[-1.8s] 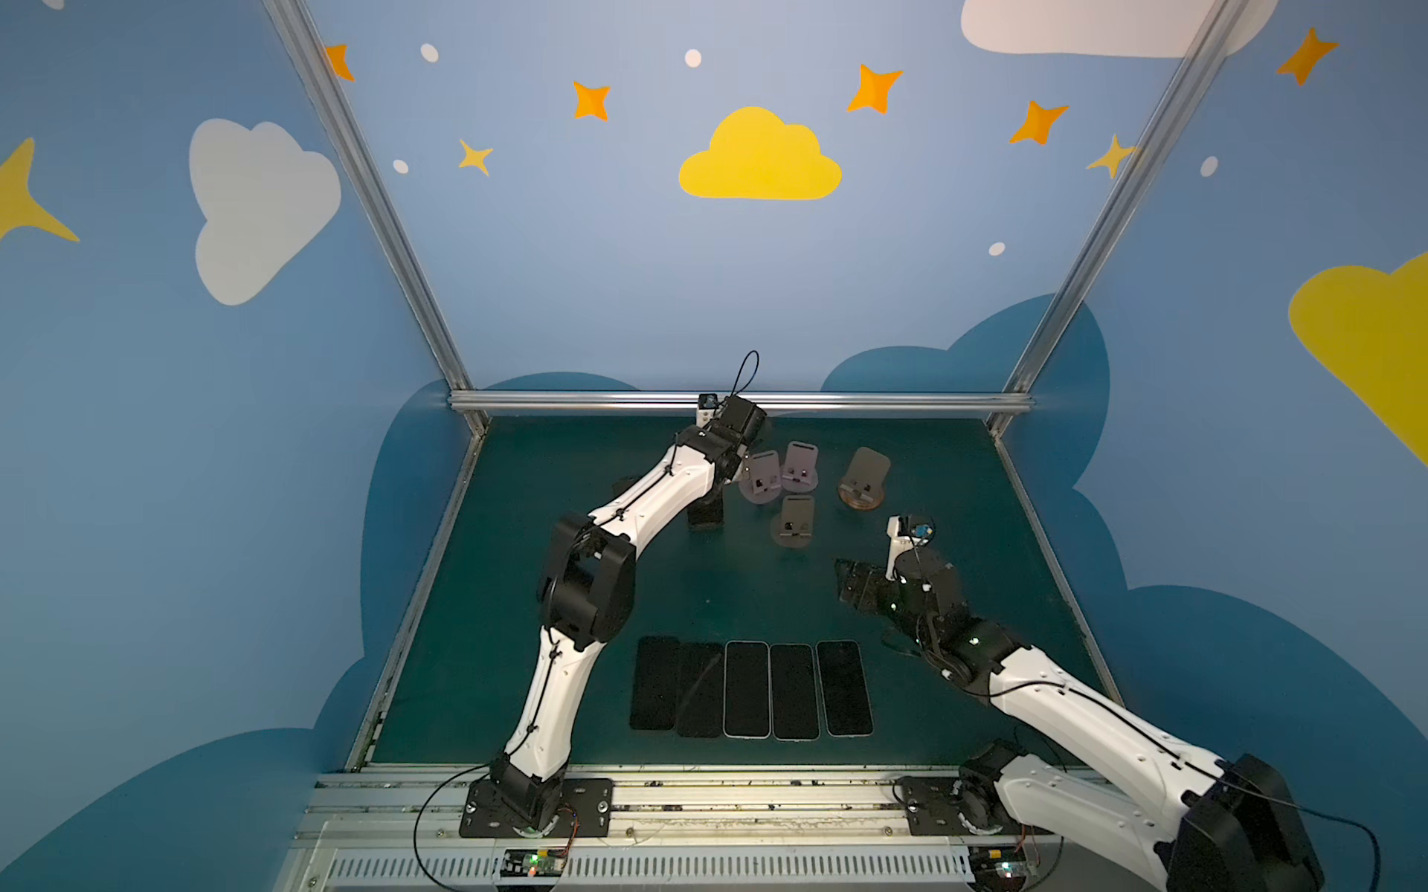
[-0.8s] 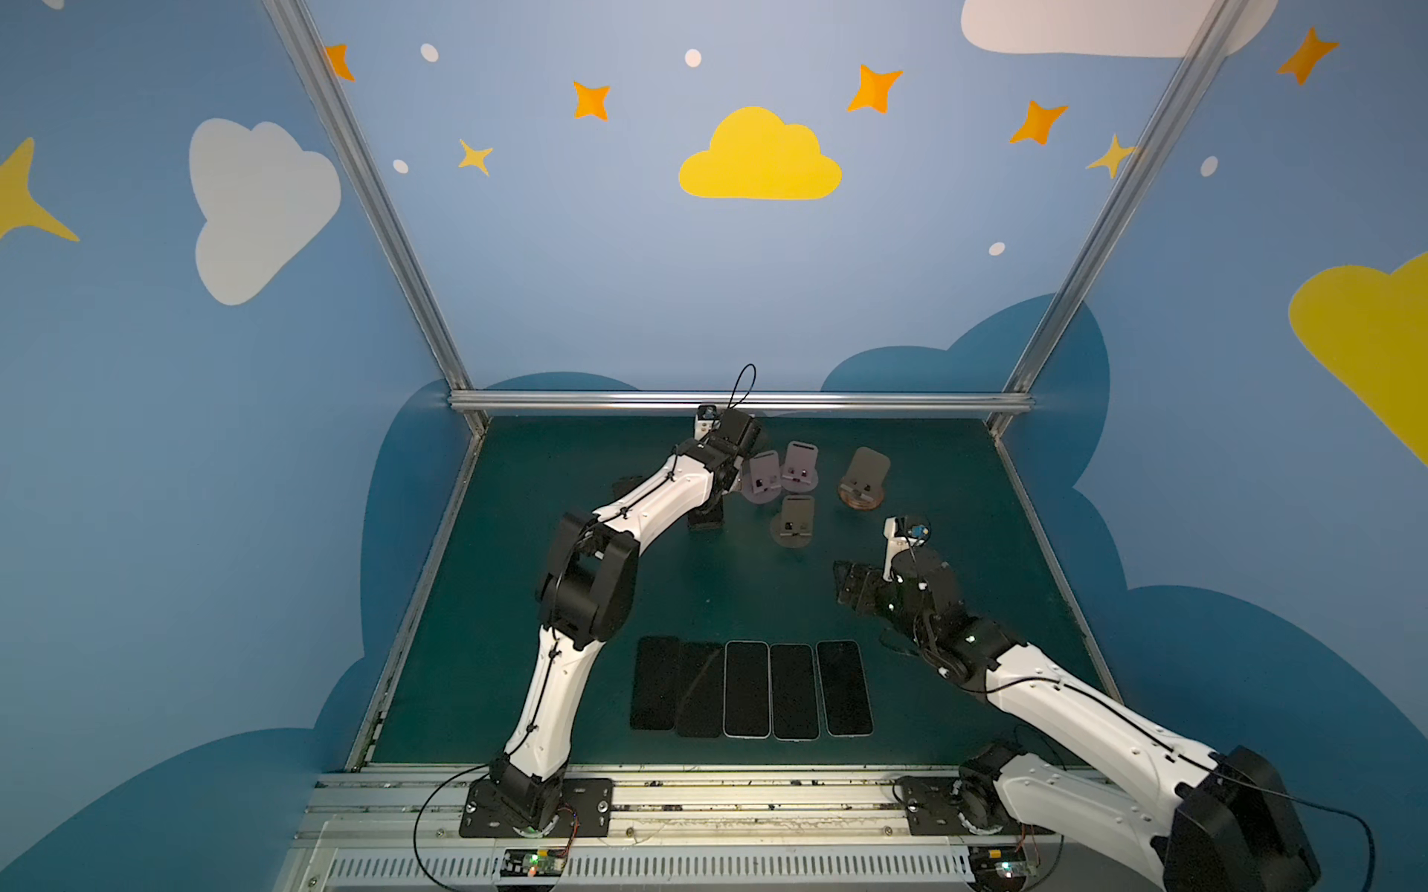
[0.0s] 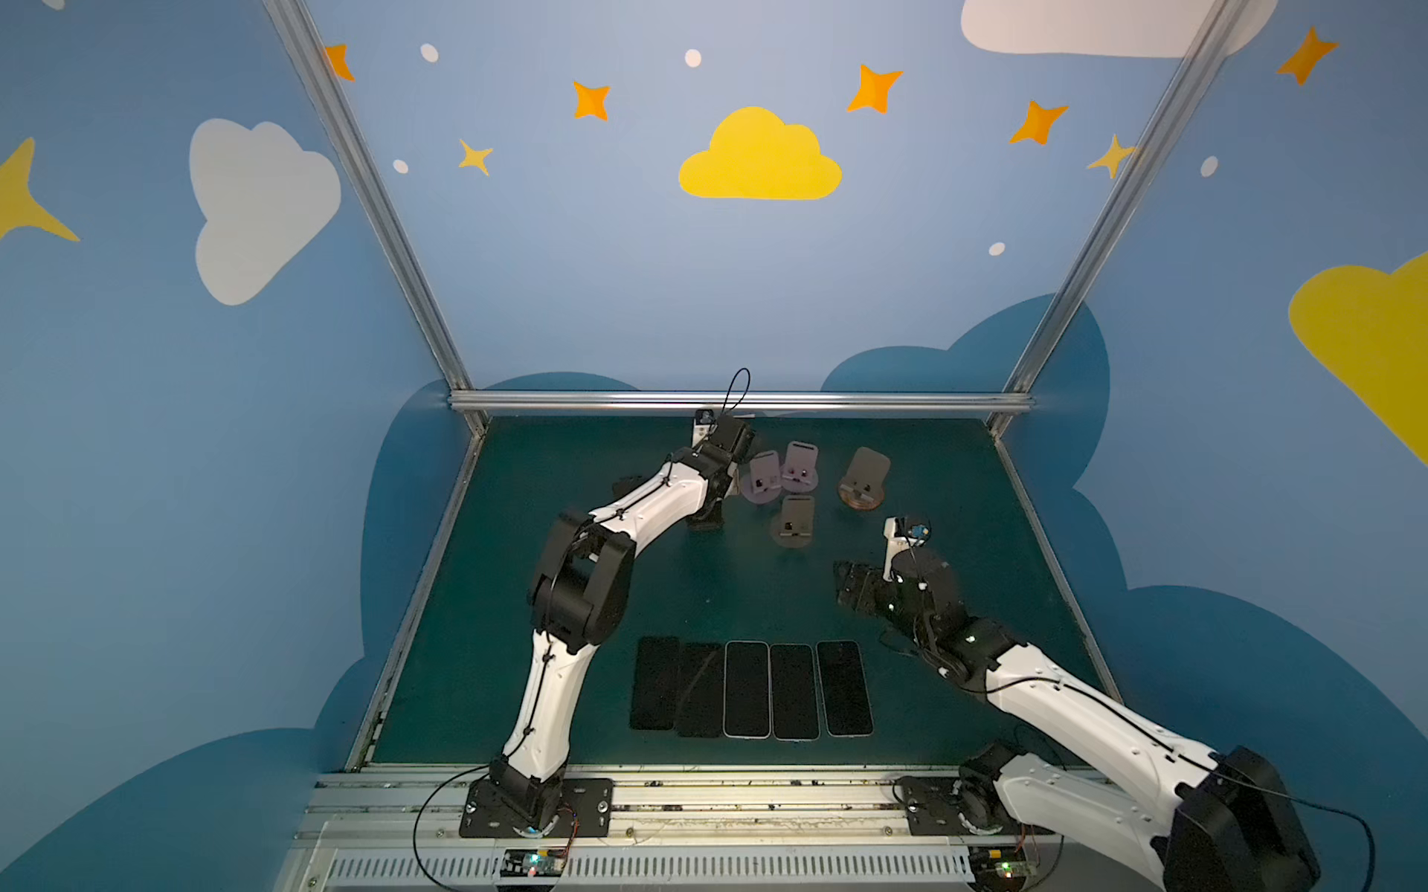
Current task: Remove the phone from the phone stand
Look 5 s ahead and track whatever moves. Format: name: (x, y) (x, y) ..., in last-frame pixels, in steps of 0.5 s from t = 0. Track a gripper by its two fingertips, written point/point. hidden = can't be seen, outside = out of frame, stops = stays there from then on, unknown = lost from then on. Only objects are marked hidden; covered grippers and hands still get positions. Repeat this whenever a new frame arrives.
black phone with silver rim: (705, 497) (705, 491) (696, 484) (609, 569) (600, 613) (600, 627) (598, 653) (602, 665) stops
left gripper: (687, 495)/(727, 495) (687, 482)/(730, 484) (676, 475)/(718, 479) (589, 557)/(634, 564) (580, 600)/(625, 607) (580, 613)/(627, 615) (578, 636)/(627, 636) (578, 644)/(631, 644) (580, 651)/(636, 651) stops

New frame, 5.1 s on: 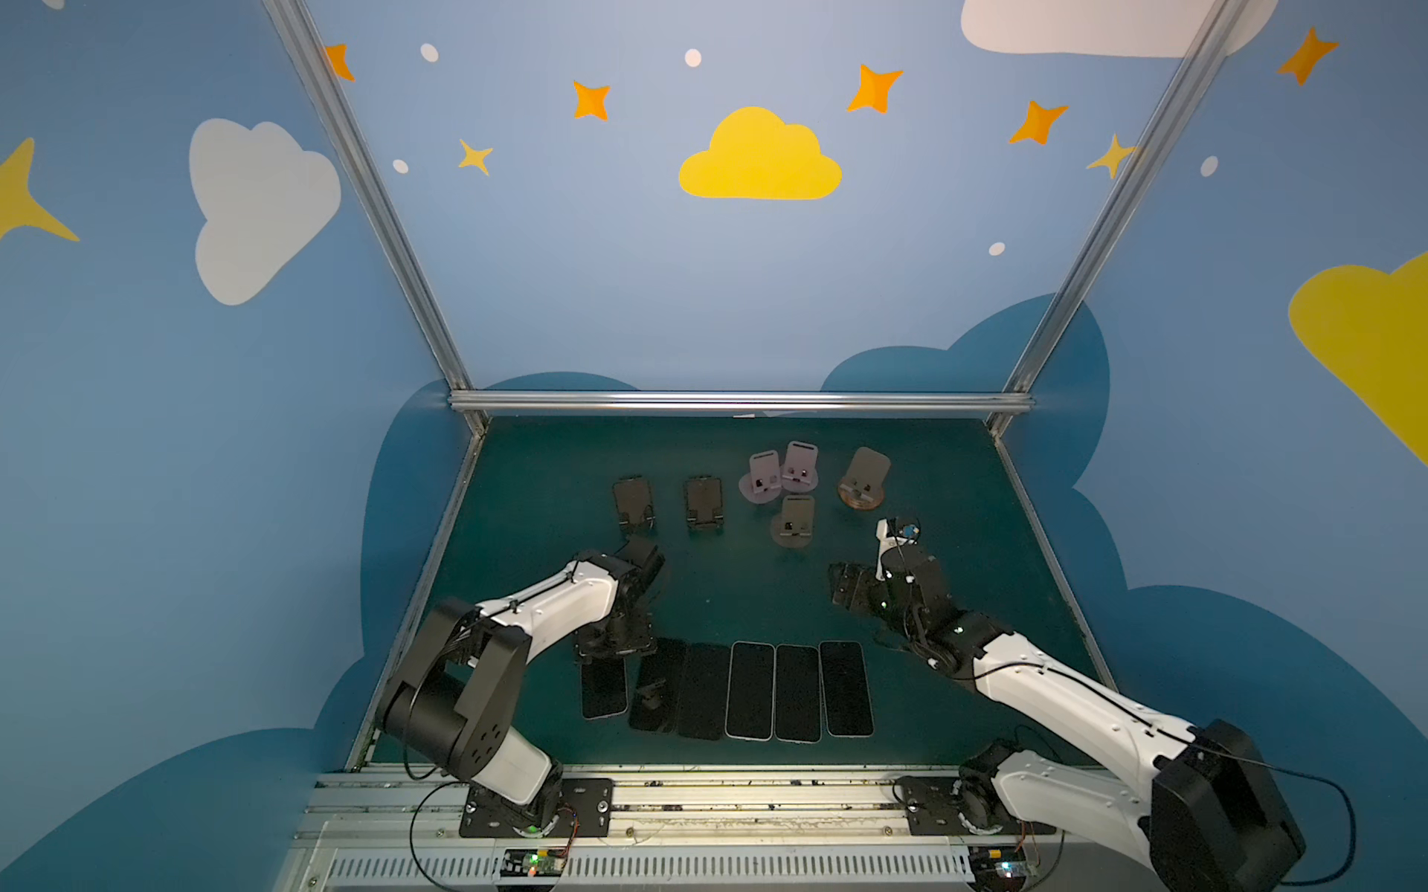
left gripper: (573, 653)/(651, 651) (564, 631)/(634, 607) (569, 647)/(643, 604) (571, 656)/(640, 604) (568, 667)/(637, 617) (580, 650)/(649, 605) (564, 614)/(638, 580) (533, 589)/(618, 566) (500, 589)/(582, 560) (507, 569)/(585, 544) (507, 569)/(587, 544)
right gripper: (830, 564)/(835, 600) (830, 564)/(835, 600) (830, 564)/(835, 600) (830, 564)/(835, 600) (830, 564)/(835, 600) (832, 564)/(836, 600) (848, 553)/(850, 590) (883, 527)/(878, 569) (935, 537)/(928, 571) (906, 569)/(901, 593) (917, 540)/(910, 566)

